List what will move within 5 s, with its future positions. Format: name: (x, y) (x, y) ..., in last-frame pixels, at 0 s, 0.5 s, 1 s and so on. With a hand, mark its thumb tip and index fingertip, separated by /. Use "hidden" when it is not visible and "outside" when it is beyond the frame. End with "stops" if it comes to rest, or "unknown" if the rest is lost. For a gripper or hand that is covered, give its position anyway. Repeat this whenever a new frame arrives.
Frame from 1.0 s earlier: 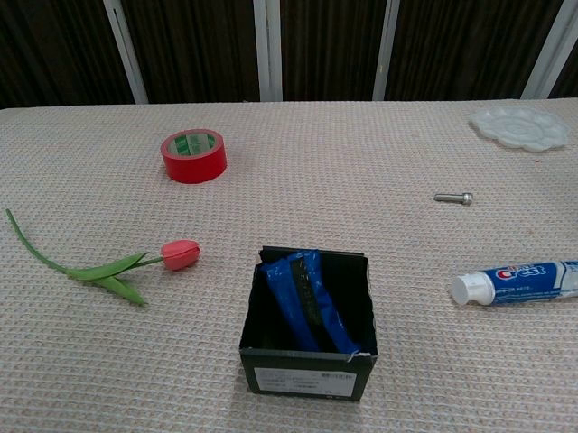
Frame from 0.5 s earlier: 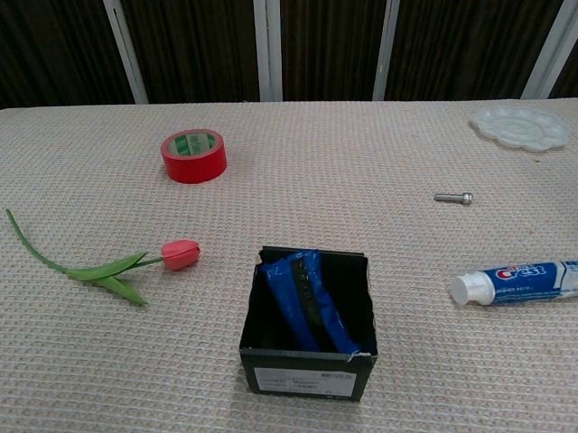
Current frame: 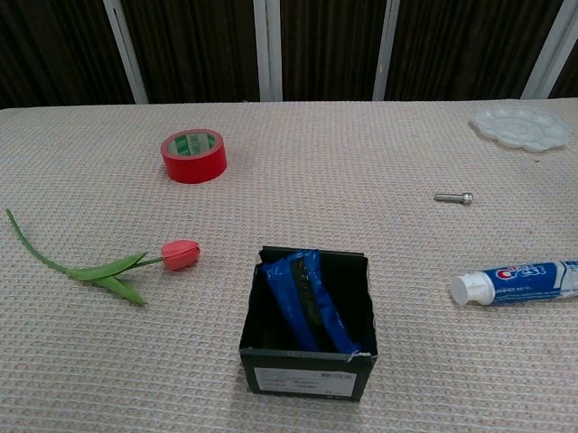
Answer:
right robot hand: outside outside (509, 187)/(489, 149) (428, 183)/(423, 165) (432, 192)/(428, 178) (441, 199)/(437, 183) (446, 201)/(442, 186) (447, 204)/(446, 192) (447, 206)/(446, 195) (444, 207)/(441, 196) (439, 203)/(439, 192)

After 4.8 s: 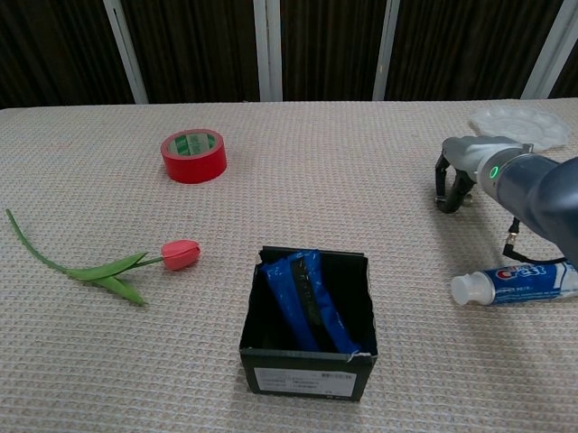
silver bolt: (454, 200) (451, 193) (442, 178) (430, 161) (423, 168) (425, 180) (430, 182) stops
right robot hand: (441, 207)/(440, 196) (438, 197)/(439, 186) (431, 177)/(434, 167) (423, 156)/(426, 148) (418, 163)/(422, 155) (420, 175)/(425, 167) (425, 178)/(427, 170) (429, 176)/(427, 161) (480, 145)/(473, 111) (553, 104)/(543, 48) outside

